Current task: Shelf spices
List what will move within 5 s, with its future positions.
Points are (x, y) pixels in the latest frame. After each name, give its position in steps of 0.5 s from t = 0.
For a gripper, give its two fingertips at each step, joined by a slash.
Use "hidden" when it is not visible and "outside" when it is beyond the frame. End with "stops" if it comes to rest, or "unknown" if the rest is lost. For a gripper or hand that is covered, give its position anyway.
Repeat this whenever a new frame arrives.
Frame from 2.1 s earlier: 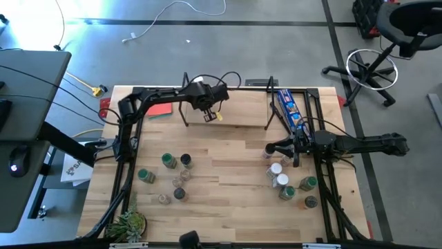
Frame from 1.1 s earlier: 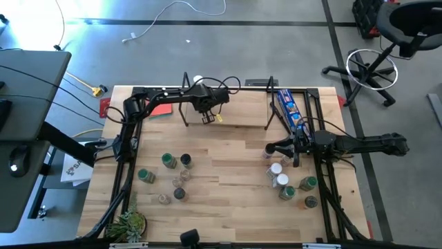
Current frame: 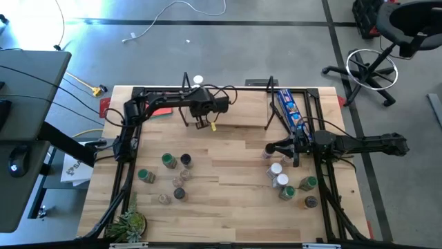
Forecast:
white-capped spice bottle: (274, 171) (274, 171) (274, 171) (274, 171) (274, 171) hidden (272, 172) (270, 171) (269, 168) (248, 162) (227, 156)
robot's left gripper: (193, 108)/(193, 108) (210, 126)/(210, 126) (211, 154)/(211, 154) (211, 153)/(211, 153) (207, 159)/(207, 159) (205, 157)/(205, 157) (205, 157)/(205, 157) (205, 157)/(205, 157) (205, 156)/(205, 157) (205, 157)/(205, 157) (192, 162)/(192, 162)
robot's right gripper: (273, 148)/(273, 144) (273, 148)/(273, 144) (273, 148)/(273, 144) (274, 138)/(274, 136) (277, 150)/(276, 146) (265, 177)/(264, 172) (278, 176)/(281, 162) (270, 173)/(277, 161) (270, 169)/(275, 159) (242, 170)/(244, 161) (215, 155)/(214, 146)

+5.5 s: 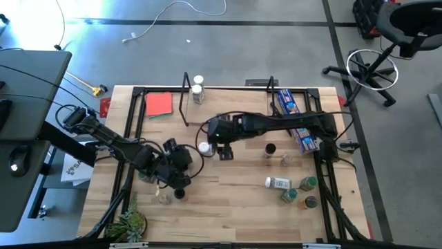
white-capped spice bottle: (206, 150) (205, 155) (205, 160) (201, 167) (200, 169) (211, 172) (215, 172) (217, 172) (220, 172) stops
robot's left gripper: (192, 160)/(193, 161) (204, 146)/(202, 156) (207, 141)/(202, 153) (205, 142)/(202, 154) (199, 158)/(200, 168) (216, 169)/(216, 173) (209, 165)/(210, 168) (215, 165)/(215, 165) (217, 165)/(217, 165) (216, 169)/(216, 169) (208, 166)/(208, 171)
robot's right gripper: (217, 148)/(215, 134) (244, 167)/(246, 153) (244, 166)/(248, 153) (244, 166)/(248, 153) (231, 170)/(235, 157) (230, 171)/(234, 158) (227, 172)/(232, 163) (219, 177)/(224, 167) (222, 176)/(224, 162) (226, 173)/(226, 159) (232, 170)/(235, 156)

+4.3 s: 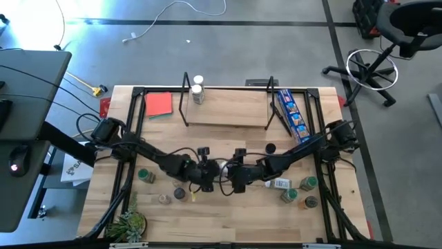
white-capped spice bottle: (222, 170) (220, 168) (220, 168) (220, 168) (221, 167) (207, 131) (199, 109) stops
robot's left gripper: (218, 168)/(218, 168) (208, 169)/(208, 170) (220, 160)/(220, 174) (223, 160)/(223, 175) (223, 161)/(223, 170) (206, 117)/(207, 126) (200, 102)/(201, 111) (199, 100)/(200, 110) (198, 95)/(200, 106) (197, 85)/(199, 92) (198, 89)/(198, 89)
robot's right gripper: (225, 174)/(225, 160) (228, 172)/(230, 158) (235, 173)/(238, 159) (236, 173)/(241, 160) stops

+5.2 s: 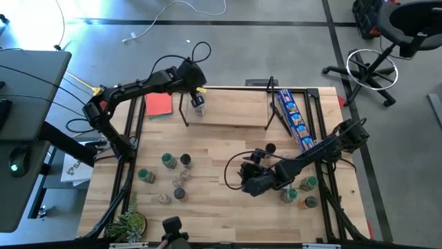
robot's left gripper: (201, 87)/(201, 87) (197, 87)/(197, 87) (201, 89)/(201, 89) (200, 83)/(200, 83) (187, 78)/(187, 78) (186, 85)/(186, 85) (188, 96)/(188, 96) (190, 101)/(190, 101) (192, 106)/(192, 106) (185, 111)/(185, 111) (185, 112)/(185, 112)
robot's right gripper: (238, 171)/(242, 158) (238, 171)/(242, 157) (238, 171)/(242, 157) (237, 170)/(242, 157) (226, 128)/(231, 115) (214, 90)/(215, 88) (210, 89)/(210, 89) (207, 93)/(207, 93) (205, 90)/(205, 90) (213, 105)/(213, 105) (201, 113)/(201, 113)

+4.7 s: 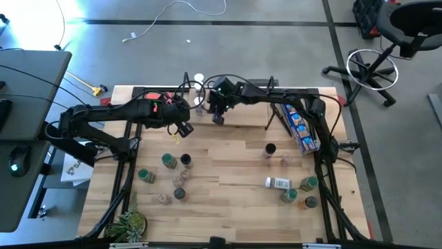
white-capped spice bottle: (278, 183) (278, 183) (278, 183) (278, 183) (278, 183) (278, 183) (278, 183) (278, 183) hidden hidden (227, 146)
robot's left gripper: (185, 112)/(185, 112) (185, 112)/(185, 112) (185, 112)/(185, 112) (185, 113)/(185, 113) (185, 114)/(185, 114) (185, 122)/(185, 122) (200, 129)/(200, 129) (201, 136)/(201, 136) stops
robot's right gripper: (207, 112)/(207, 112) (200, 111)/(200, 111) (200, 107)/(200, 107) (197, 103)/(197, 103) (196, 102)/(196, 102) (241, 122)/(241, 122) (265, 178)/(265, 177) (273, 190)/(270, 179) (271, 186)/(269, 175) (258, 176)/(257, 167) (219, 148)/(217, 139)

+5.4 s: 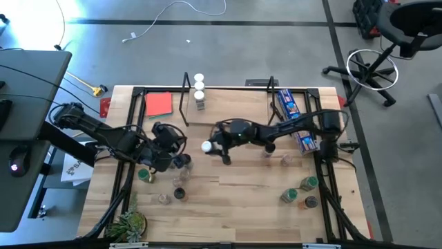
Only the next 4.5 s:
white-capped spice bottle: (209, 148) (208, 146) (208, 146) (208, 146) (208, 146) (208, 145) (205, 124) (203, 113) stops
robot's left gripper: (187, 138)/(187, 138) (189, 140)/(189, 140) (197, 147)/(198, 149) (205, 136)/(206, 146) (209, 138)/(207, 151) (212, 139)/(210, 150) (206, 119)/(207, 128) (202, 105)/(205, 113) stops
robot's right gripper: (205, 152)/(204, 144) (203, 147)/(202, 137) (209, 138)/(209, 126) (242, 136)/(244, 123) stops

